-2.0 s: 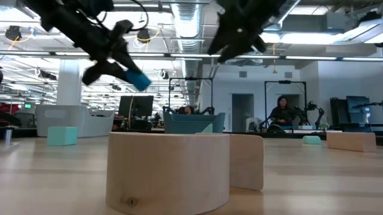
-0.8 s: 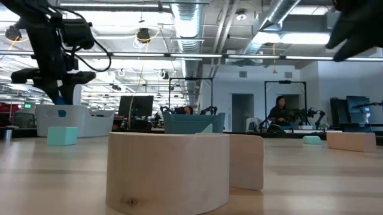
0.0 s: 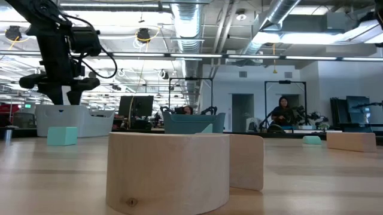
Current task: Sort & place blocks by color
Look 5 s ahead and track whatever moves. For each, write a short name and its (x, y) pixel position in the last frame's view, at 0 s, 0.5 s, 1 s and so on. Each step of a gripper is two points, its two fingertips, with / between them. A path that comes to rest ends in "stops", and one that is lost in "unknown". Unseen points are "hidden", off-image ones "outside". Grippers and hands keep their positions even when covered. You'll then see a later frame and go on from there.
robot's left gripper: (63, 110)/(76, 111) (105, 80)/(116, 75) (154, 49)/(160, 41) (188, 36)/(191, 25) (183, 50)/(185, 39) (180, 37)/(177, 25) (162, 39)/(159, 26) (168, 48)/(171, 37) (170, 51)/(172, 42) (173, 36)/(174, 25) (160, 56)/(160, 49)

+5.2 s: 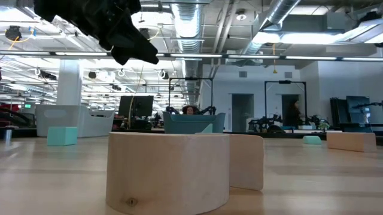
small blue block: hidden hidden hidden hidden hidden hidden hidden hidden hidden (199, 101) (132, 86)
robot's left gripper: (157, 61)/(156, 53) (156, 59)/(153, 51) (152, 58)/(149, 48) (160, 25)/(152, 7) (154, 23)/(145, 4) (156, 27)/(148, 12) (155, 29)/(148, 14) (160, 22)/(156, 6) (146, 27)/(149, 18) (98, 29)/(106, 20) (83, 36)/(91, 31)
robot's right gripper: outside outside outside outside outside outside outside outside (341, 120)/(341, 121) (183, 84)/(183, 85) (133, 80)/(134, 81)

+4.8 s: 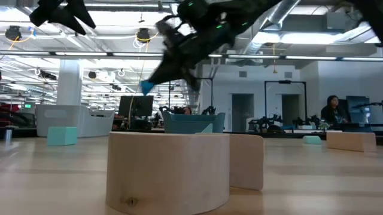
small blue block: (147, 87) (108, 84) (97, 93) (91, 99) (95, 100) hidden hidden hidden hidden hidden hidden
robot's left gripper: (86, 34)/(94, 28) (86, 36)/(91, 30) (89, 39)/(95, 36) (97, 53)/(104, 51) (97, 55)/(104, 53) (111, 48)/(117, 47) (137, 37)/(144, 32) (155, 41)/(161, 33) (187, 50)/(195, 38) (203, 55)/(212, 41) (198, 62)/(207, 50)
robot's right gripper: (150, 81)/(150, 81) (112, 78)/(112, 79) (101, 77)/(102, 77) (94, 94)/(95, 95) (98, 89)/(103, 96) (110, 71)/(117, 81) (142, 66)/(147, 71) (187, 56)/(190, 63) (238, 49)/(240, 57) (282, 75)/(282, 84) (328, 112)/(333, 115)

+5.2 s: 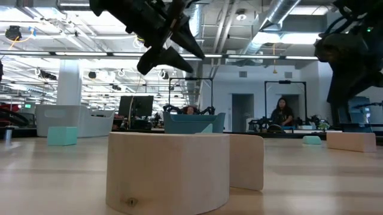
long rectangular wooden block: (351, 142) (351, 142) (351, 142) (313, 124) (258, 80) (229, 62) (216, 54) (209, 61) (188, 86) (184, 107) hidden
robot's left gripper: (192, 70)/(202, 58) (193, 78)/(200, 69) (186, 83)/(190, 76) (193, 66)/(197, 58) (208, 71)/(214, 55) (214, 63)/(221, 45) (215, 62)/(221, 46) (213, 62)/(216, 55) (188, 88)/(192, 84) (185, 109)/(189, 106) (181, 118)/(188, 114)
robot's right gripper: (328, 103)/(334, 107) (348, 115)/(368, 124) (345, 142)/(374, 146) (326, 137)/(335, 139) (253, 77)/(256, 76) (228, 65)/(230, 63) (215, 56)/(218, 54) (214, 58)/(221, 56) (222, 62)/(235, 64) (236, 71)/(249, 72) (236, 73)/(249, 74)

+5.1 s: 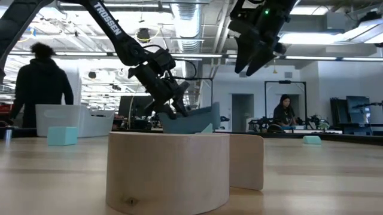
small wooden block: (230, 161) (230, 161) (230, 161) (230, 161) (230, 161) (230, 161) (221, 163) (205, 154) (191, 106) (176, 57) (176, 46)
wooden cylinder block: (168, 173) (168, 173) (168, 173) (168, 173) (168, 173) (168, 173) (157, 175) (138, 177) (121, 178) (103, 178) (99, 179)
robot's left gripper: (178, 119)/(187, 115) (180, 70)/(188, 64) (158, 45)/(167, 40) (134, 16)/outside outside (78, 52)/(75, 30) (82, 56)/(78, 37) (80, 62)/(76, 44) (101, 69)/(104, 57) (139, 45)/(152, 29) (165, 50)/(179, 30)
robot's right gripper: (235, 73)/(247, 76) (226, 66)/(236, 74) (212, 73)/(213, 88) (223, 92)/(189, 98) (263, 118)/(204, 107) (241, 112)/(189, 101) (248, 145)/(182, 133) (228, 168)/(196, 163) (197, 143)/(196, 143) (186, 60)/(186, 61) (189, 59)/(189, 59)

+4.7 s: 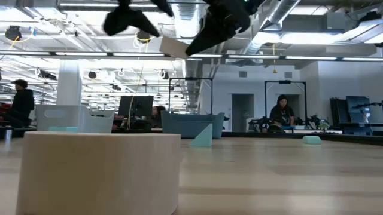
small wooden block: (175, 48) (176, 45) (177, 47) (178, 62) (185, 89) hidden hidden hidden hidden hidden hidden
robot's left gripper: (159, 35)/(170, 18) (162, 57)/(176, 37) (183, 54)/(188, 34) (181, 57)/(182, 50) (189, 97)/(191, 93) (183, 109)/(188, 107) (184, 92)/(189, 89) (173, 61)/(177, 57) (155, 35)/(157, 28) (134, 23)/(133, 11) outside
robot's right gripper: (187, 54)/(187, 54) (189, 56)/(189, 56) (188, 52)/(188, 52) (192, 58)/(192, 58) (212, 59)/(216, 61) (222, 64)/(226, 66) (217, 59)/(221, 62) (205, 42)/(209, 47) (185, 37)/(189, 44) (142, 39)/(148, 62) (123, 30)/(123, 82)

